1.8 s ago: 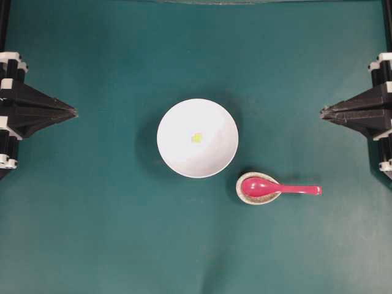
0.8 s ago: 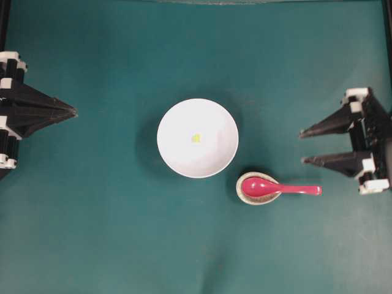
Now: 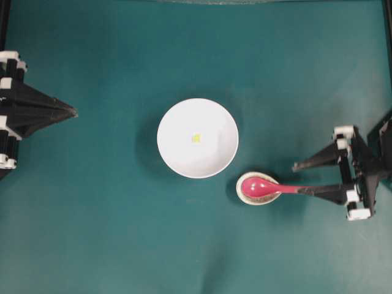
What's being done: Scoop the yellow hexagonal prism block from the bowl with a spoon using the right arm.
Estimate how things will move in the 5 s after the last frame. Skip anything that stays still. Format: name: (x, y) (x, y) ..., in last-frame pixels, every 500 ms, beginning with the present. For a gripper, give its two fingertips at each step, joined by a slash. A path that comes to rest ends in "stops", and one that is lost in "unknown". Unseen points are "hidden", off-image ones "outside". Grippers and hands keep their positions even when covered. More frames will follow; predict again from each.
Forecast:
red spoon: (277, 188) (277, 188) (277, 188) (277, 188) (277, 188) (277, 187) (278, 186) (277, 167) (271, 147) (263, 137) (247, 135)
robot's right gripper: (305, 196)/(299, 159) (301, 206)/(297, 170) (295, 205)/(292, 171) (295, 203)/(293, 168) (294, 201)/(292, 172) (293, 198)/(292, 176) (296, 197)/(295, 174) (298, 180)/(296, 156) (289, 155)/(289, 133) (282, 143)/(281, 121) (258, 146)/(256, 124)

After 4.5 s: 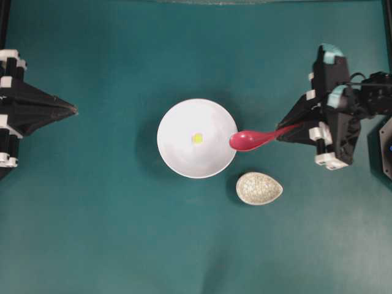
red spoon: (263, 137) (246, 135) (230, 133) (222, 133) (214, 134) (208, 135) (203, 135) (199, 132) (197, 131) (194, 130) (201, 131)
yellow hexagonal block: (197, 138) (197, 138) (197, 138) (196, 138) (190, 138) (184, 137) (180, 135) (176, 132) (174, 130) (178, 129) (190, 132)
robot's right gripper: (281, 143)/(280, 121) (257, 146)/(255, 124) (242, 137)/(241, 115) (238, 137)/(237, 117) (229, 137)/(229, 116) (226, 143)/(225, 122) (218, 139)/(219, 119) (218, 138)/(219, 118) stops

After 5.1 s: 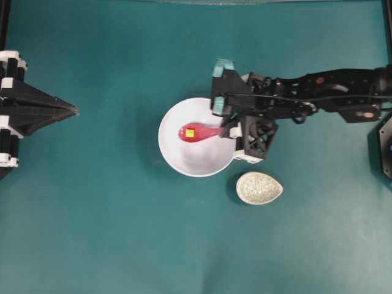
red spoon: (203, 132) (213, 126) (217, 121) (218, 115) (219, 112) stops
yellow hexagonal block: (190, 133) (198, 127) (198, 122) (197, 117) (197, 113) stops
robot's right gripper: (221, 139)/(223, 119) (232, 135)/(234, 114) (237, 130)/(239, 107) (239, 123)/(239, 98) (244, 121)/(244, 95) stops

